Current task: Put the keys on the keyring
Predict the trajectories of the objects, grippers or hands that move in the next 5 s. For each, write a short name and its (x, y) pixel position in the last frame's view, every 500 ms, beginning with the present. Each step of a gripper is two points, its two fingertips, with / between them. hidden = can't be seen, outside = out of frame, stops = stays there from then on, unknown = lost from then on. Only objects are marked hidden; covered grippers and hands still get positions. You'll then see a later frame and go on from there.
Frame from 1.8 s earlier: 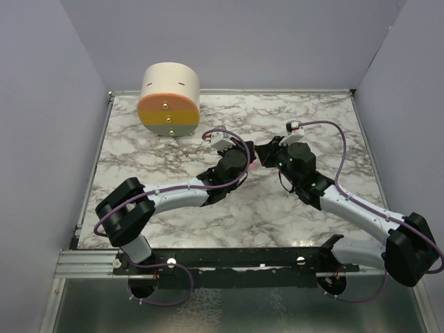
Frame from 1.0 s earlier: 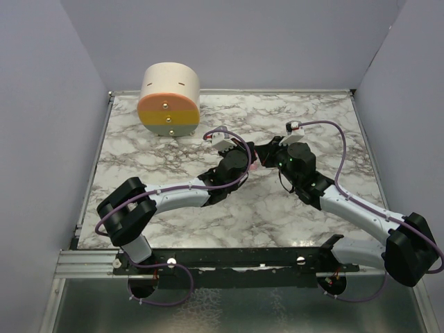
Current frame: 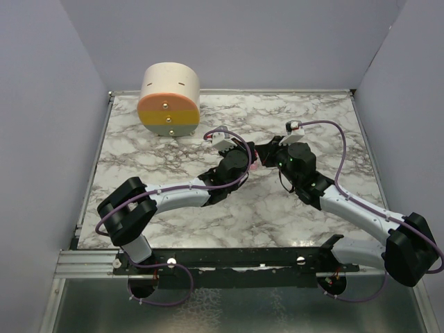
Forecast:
small key with reddish head: hidden hidden hidden (248, 144) (245, 147) (246, 150) (246, 149) (240, 147) (247, 150) (254, 154) (253, 153)
robot's left gripper: (252, 143)/(253, 143) (254, 144)/(254, 144) (253, 144)/(253, 144) (242, 139)/(242, 139) (238, 144)/(239, 144) (241, 144)/(241, 144) (241, 143)/(242, 143) (234, 139)/(234, 139) (247, 142)/(247, 142) (253, 148)/(253, 148) (253, 144)/(253, 144)

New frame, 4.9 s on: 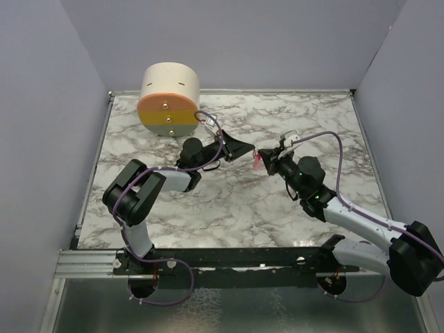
keyring with pink tag: (257, 160) (258, 161) (258, 160) (259, 158) (259, 158) (259, 158) (261, 158) (262, 159) stops
robot's left gripper: (253, 145)/(253, 145) (250, 145)/(250, 145) (250, 144)/(250, 144) (254, 147)/(254, 147) (256, 144)/(256, 144) (256, 144)/(256, 144) (258, 146)/(258, 146) (258, 146)/(258, 146) (260, 147)/(260, 147) (261, 148)/(261, 148) (262, 150)/(261, 146)
robot's right gripper: (259, 150)/(260, 149) (261, 151)/(262, 151) (262, 149)/(263, 149) (263, 148)/(264, 148) (263, 148)/(264, 148) (263, 149)/(264, 149) (264, 149)/(265, 149) (265, 150)/(266, 149) (266, 150)/(267, 150) (267, 150)/(268, 149) (269, 148)/(270, 148)

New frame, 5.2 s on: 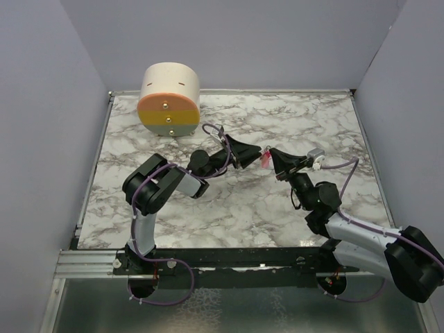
keyring with pink tag: (266, 157) (265, 159) (261, 160) (255, 160) (252, 160) (253, 155) (253, 148) (253, 150) (256, 154) stops
small key with reddish head: (263, 156) (262, 158) (258, 159) (252, 159) (248, 159) (250, 153) (250, 146) (250, 147) (250, 149) stops
robot's left gripper: (260, 152)/(260, 147) (251, 145)/(251, 143) (249, 144)/(251, 143) (242, 144)/(247, 144) (240, 141)/(246, 141) (243, 146)/(250, 146) (238, 140)/(246, 139) (241, 134)/(249, 134) (247, 138)/(255, 137) (247, 140)/(255, 140) (242, 141)/(252, 140)
robot's right gripper: (270, 148)/(271, 148) (270, 150)/(272, 149) (266, 152)/(267, 152) (259, 151)/(260, 150) (255, 151)/(256, 150) (257, 143)/(258, 142) (259, 137)/(260, 136) (258, 141)/(259, 140) (256, 141)/(257, 141) (255, 142)/(256, 141) (258, 144)/(259, 143)

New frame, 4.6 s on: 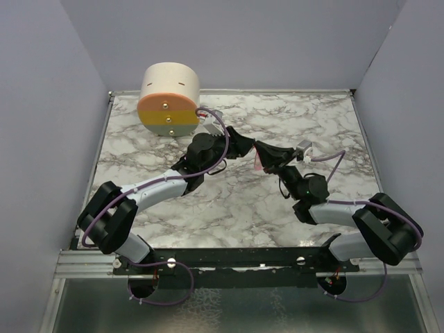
small key with reddish head: (253, 150) (254, 149) (257, 149) (251, 153) (249, 156) (248, 157) (248, 159) (248, 160) (248, 160) (246, 157) (245, 156)
robot's left gripper: (247, 141)/(255, 140) (238, 137)/(248, 136) (227, 138)/(236, 137) (227, 134)/(237, 138) (234, 139)/(242, 146) (239, 142)/(247, 150) (244, 142)/(250, 149) (246, 144)/(251, 150) (249, 144)/(252, 148) (251, 146)/(251, 147) (250, 143)/(250, 144)
robot's right gripper: (255, 142)/(256, 141) (261, 144)/(262, 143) (267, 143)/(268, 142) (257, 146)/(257, 145) (254, 147)/(255, 146) (253, 147)/(254, 147) (252, 148)/(253, 147) (251, 149)/(252, 148) (251, 149)/(252, 148) (251, 148)/(252, 147) (250, 146)/(252, 144)

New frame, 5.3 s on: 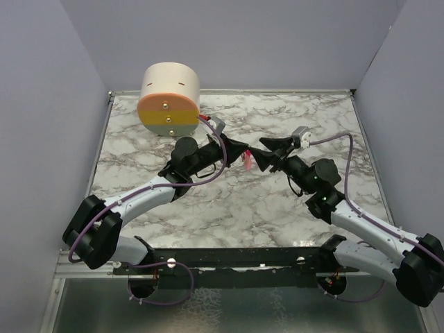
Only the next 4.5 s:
small key with reddish head: (243, 155) (243, 153) (241, 155) (242, 155) (242, 156) (243, 159) (242, 160) (244, 158) (250, 151) (251, 148)
robot's left gripper: (247, 145)/(248, 145) (247, 141)/(247, 142) (245, 144)/(246, 144) (247, 145)/(247, 145) (246, 145)/(247, 146) (249, 149)/(249, 150) (249, 150)/(249, 151) (249, 148)/(250, 149) (242, 136)/(248, 144) (238, 135)/(247, 145)
robot's right gripper: (250, 147)/(260, 138) (247, 149)/(259, 140) (250, 149)/(259, 142) (247, 146)/(255, 139) (250, 152)/(259, 145) (250, 152)/(258, 146) (250, 151)/(255, 148) (251, 150)/(252, 149) (254, 146)/(255, 146) (260, 148)/(261, 147)

